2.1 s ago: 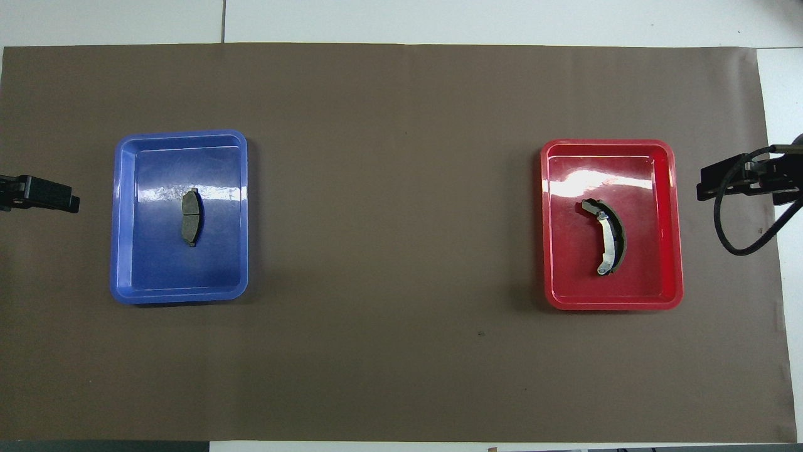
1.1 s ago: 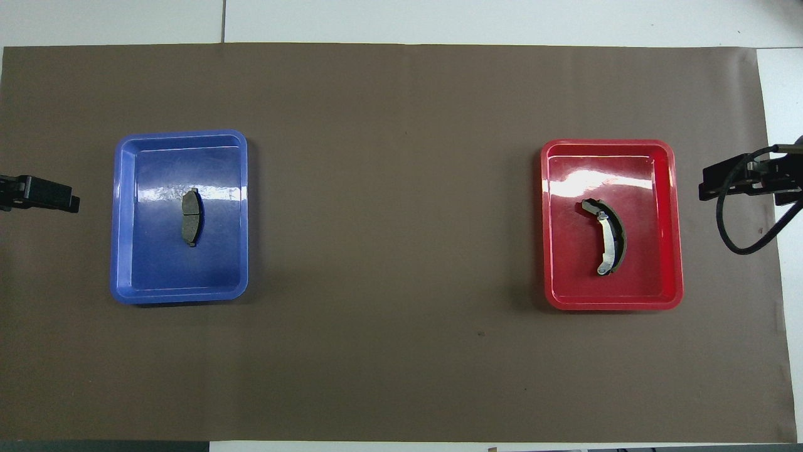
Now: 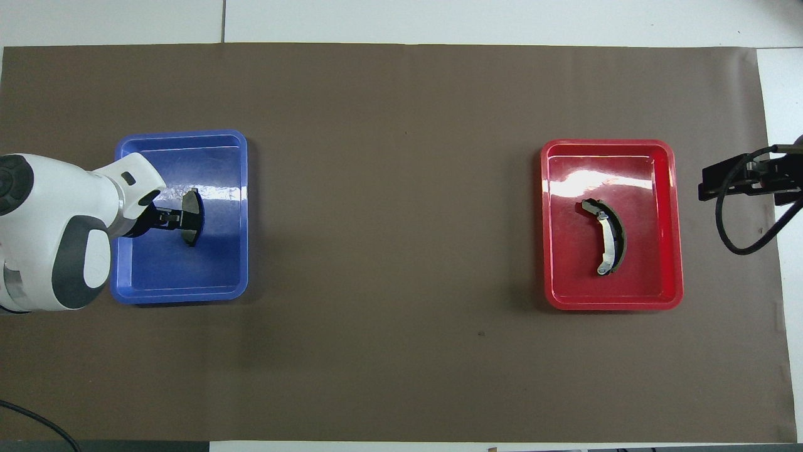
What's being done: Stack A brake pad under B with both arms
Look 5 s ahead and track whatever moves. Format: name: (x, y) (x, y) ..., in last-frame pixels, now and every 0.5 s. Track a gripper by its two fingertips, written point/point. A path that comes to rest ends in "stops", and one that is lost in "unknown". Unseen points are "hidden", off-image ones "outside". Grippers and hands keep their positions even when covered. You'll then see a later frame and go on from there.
small flat grey brake pad: (191, 217) (191, 217) (192, 220) (192, 215) (323, 228) hidden (403, 236) stops
robot's left gripper: (188, 219)/(142, 216) (208, 218)/(168, 216) (201, 216)/(182, 216) (193, 212)/(174, 212) (325, 220)/(306, 220) (409, 230)/(391, 230) (407, 216)/(361, 218) (272, 214)/(222, 215) (128, 214)/(73, 215) (38, 196)/outside (57, 201)/outside
robot's right gripper: (778, 196)/(706, 192) (778, 196)/(706, 192) (778, 196)/(706, 192) (778, 196)/(706, 192) (778, 196)/(706, 192) (778, 196)/(706, 192) (778, 196)/(706, 192) (765, 193)/(696, 192) (684, 214)/(632, 220) (653, 229)/(609, 236) (635, 226)/(593, 234)

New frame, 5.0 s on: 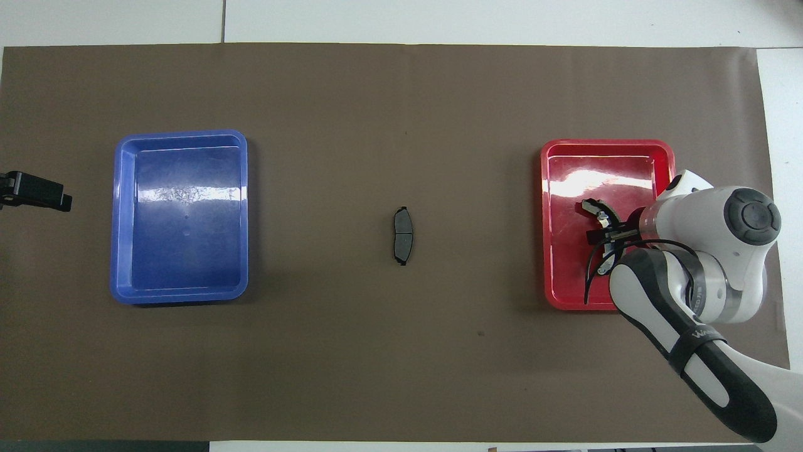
curved black and silver brake shoe: (606, 236) (606, 236) (606, 234) (590, 224) (501, 211) (441, 215) (416, 226) (411, 230) (407, 234) stops
robot's right gripper: (636, 226)/(594, 234) (625, 227)/(588, 235) (616, 228)/(597, 232) (611, 211)/(591, 213) (509, 207)/(488, 207) (456, 208)/(436, 209) (432, 222)/(412, 222) (426, 226)/(406, 227) (423, 229)/(404, 230) (425, 230)/(405, 231) (435, 228)/(392, 230)

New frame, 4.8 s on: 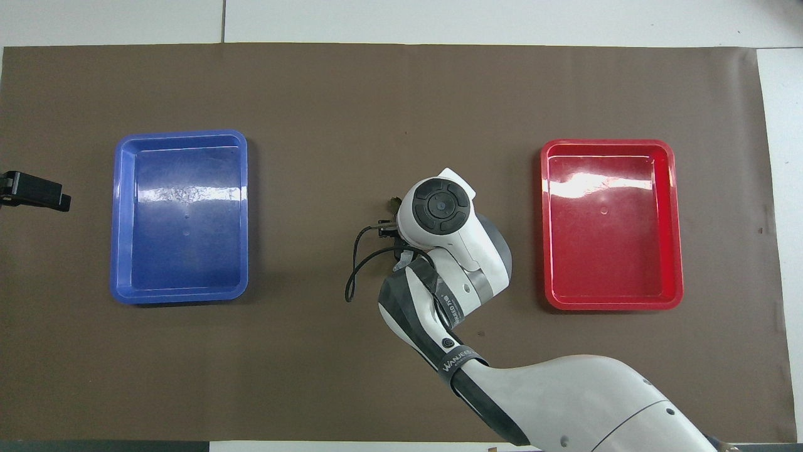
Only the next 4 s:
robot's right gripper: (431, 229)/(396, 231) (460, 205)/(414, 203) (599, 167)/(545, 161) (703, 199)/(642, 189) (784, 220)/(715, 207) (785, 200)/(715, 193) (776, 198)/(705, 194) stops

